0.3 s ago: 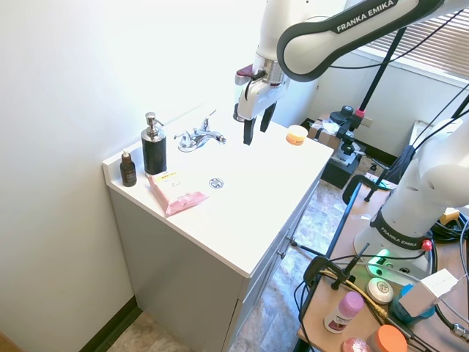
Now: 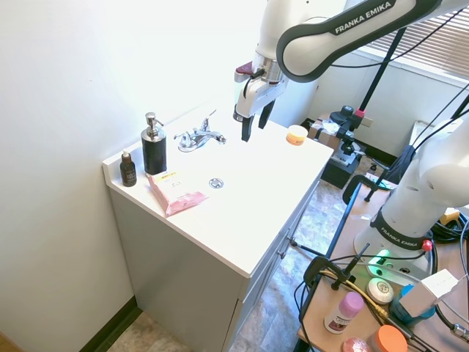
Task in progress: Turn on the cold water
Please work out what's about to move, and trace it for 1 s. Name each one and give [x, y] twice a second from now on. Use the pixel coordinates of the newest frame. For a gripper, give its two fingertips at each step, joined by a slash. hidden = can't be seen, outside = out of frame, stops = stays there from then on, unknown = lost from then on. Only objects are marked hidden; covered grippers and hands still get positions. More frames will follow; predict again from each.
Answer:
robot gripper: [245, 141]/[261, 128] [220, 114]/[240, 102] [208, 111]/[228, 100]

